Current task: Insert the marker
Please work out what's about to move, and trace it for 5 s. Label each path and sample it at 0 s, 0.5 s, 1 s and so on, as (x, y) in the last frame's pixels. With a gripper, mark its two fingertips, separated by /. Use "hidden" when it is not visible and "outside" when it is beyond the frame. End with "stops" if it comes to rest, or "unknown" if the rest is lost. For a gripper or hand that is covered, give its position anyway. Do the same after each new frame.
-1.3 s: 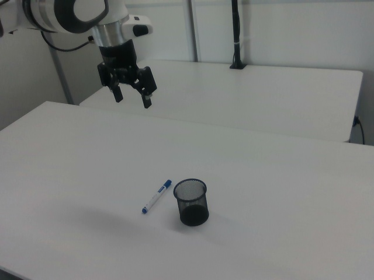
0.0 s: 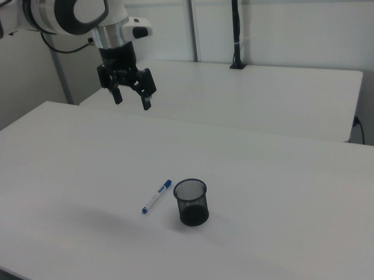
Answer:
blue and white marker: (157, 197) (157, 197) (157, 197) (155, 196) (154, 193) (170, 174) (186, 160) (198, 171) (198, 180) (196, 188) (194, 196)
gripper: (148, 109)/(122, 104) (162, 124)/(135, 123) (174, 157)/(150, 155) (174, 184)/(157, 179) (171, 184)/(167, 183) (192, 140)/(188, 139) (205, 139)/(200, 138) (211, 148)/(206, 146) (209, 154)/(203, 152) (214, 149)/(193, 142) (216, 125)/(193, 118)

